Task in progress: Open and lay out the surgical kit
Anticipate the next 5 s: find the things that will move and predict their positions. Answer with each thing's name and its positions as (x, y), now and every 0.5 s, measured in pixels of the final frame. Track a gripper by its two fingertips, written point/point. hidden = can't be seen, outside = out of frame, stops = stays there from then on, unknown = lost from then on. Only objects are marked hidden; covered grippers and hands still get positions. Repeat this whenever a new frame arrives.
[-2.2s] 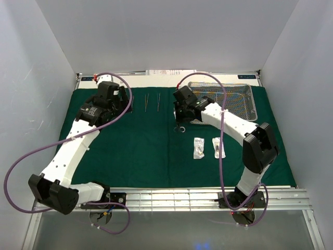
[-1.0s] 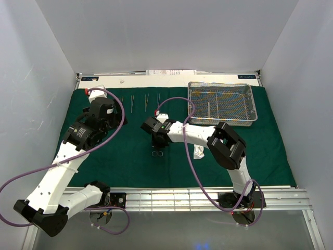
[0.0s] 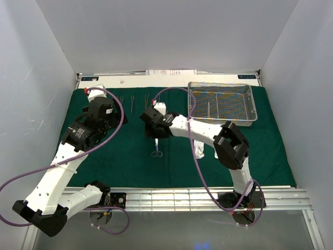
steel surgical scissors: (209, 111) (209, 111) (209, 111) (209, 111) (209, 111) (207, 112) (192, 115) (177, 118) (161, 124) (150, 135) (139, 146)
robot's left gripper: (104, 120)/(123, 114) (108, 119)/(126, 113) (113, 120)/(131, 114) (115, 120)/(133, 114) (116, 120)/(134, 114) (116, 120)/(134, 114) (115, 120)/(133, 114) (112, 120)/(130, 114) (104, 126)/(122, 119) (103, 133)/(120, 127) (101, 137)/(119, 130)
robot's right gripper: (149, 135)/(160, 135) (191, 95)/(201, 96) (206, 102)/(213, 103) (208, 110)/(212, 110) (208, 112)/(211, 113) (210, 112)/(211, 112) (214, 99)/(214, 99) (200, 96)/(200, 96) (160, 126)/(161, 126) (139, 144)/(139, 144) (138, 147)/(138, 147)

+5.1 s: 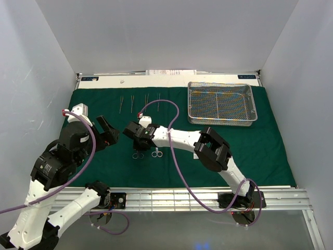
robot's left gripper: (101, 137)/(119, 131) (100, 138)/(118, 131) (101, 140)/(119, 133) (120, 143)/(137, 137) (133, 147)/(143, 144) (136, 147)/(142, 146) (136, 148)/(142, 148) (138, 148)/(140, 148) stops
robot's right gripper: (138, 148)/(138, 148) (139, 149)/(139, 149) (139, 139)/(150, 139) (195, 116)/(212, 120) (221, 120)/(239, 124) stops

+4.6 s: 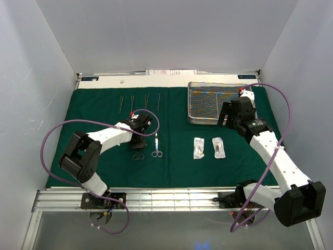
robot's left gripper: (137, 148)/(139, 148) (137, 147)/(138, 147) (137, 145)/(138, 145) (138, 142)/(139, 142) (136, 145)/(137, 145) (135, 145)/(137, 145) (133, 145)/(138, 145) (128, 129)/(145, 129) (89, 84)/(111, 79) (18, 92)/(45, 82) (7, 94)/(35, 83)
robot's right gripper: (222, 120)/(239, 123) (222, 120)/(239, 123) (222, 120)/(239, 124) (222, 121)/(239, 124) (221, 121)/(239, 125) (221, 121)/(239, 125) (221, 121)/(238, 125) (226, 115)/(244, 118) (268, 86)/(293, 92) (310, 100)/outside (315, 103)/outside

